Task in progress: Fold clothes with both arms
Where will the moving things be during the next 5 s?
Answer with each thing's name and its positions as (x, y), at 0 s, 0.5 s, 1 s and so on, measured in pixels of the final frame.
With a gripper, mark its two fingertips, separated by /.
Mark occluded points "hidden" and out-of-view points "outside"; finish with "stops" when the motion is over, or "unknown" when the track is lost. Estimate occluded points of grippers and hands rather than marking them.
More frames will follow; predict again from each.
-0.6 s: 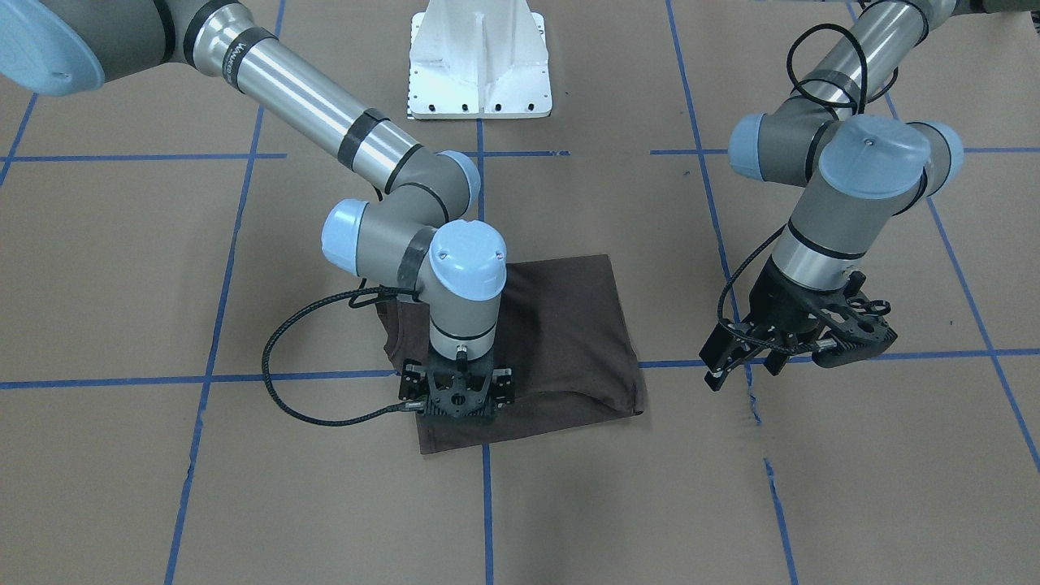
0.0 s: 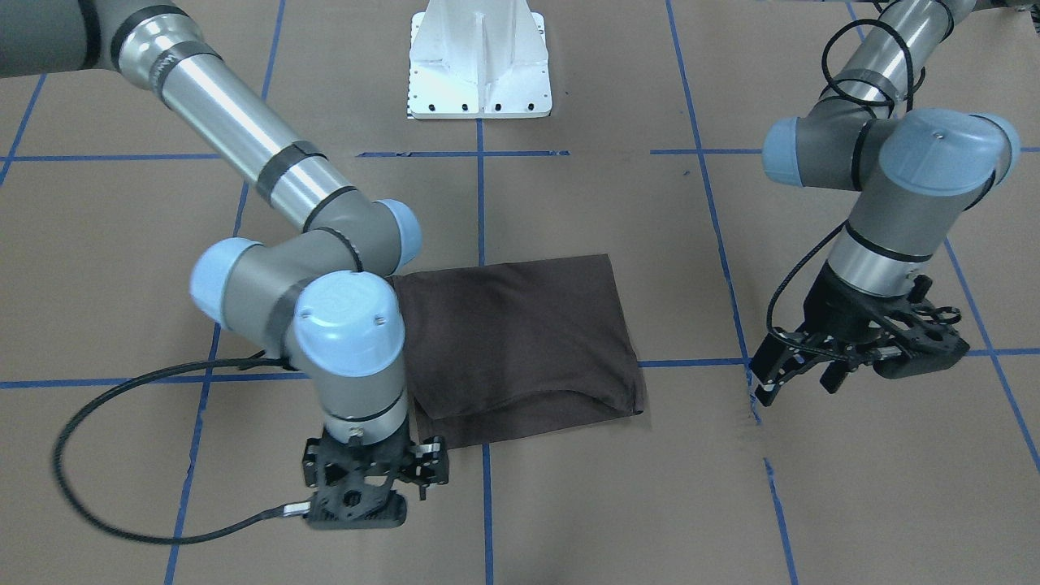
robot's left gripper: (827, 391)/(766, 401) outside/(1029, 397) outside outside outside outside outside outside stops
robot's right gripper: (417, 492)/(343, 494) (112, 483)/(7, 500) outside outside outside outside outside stops

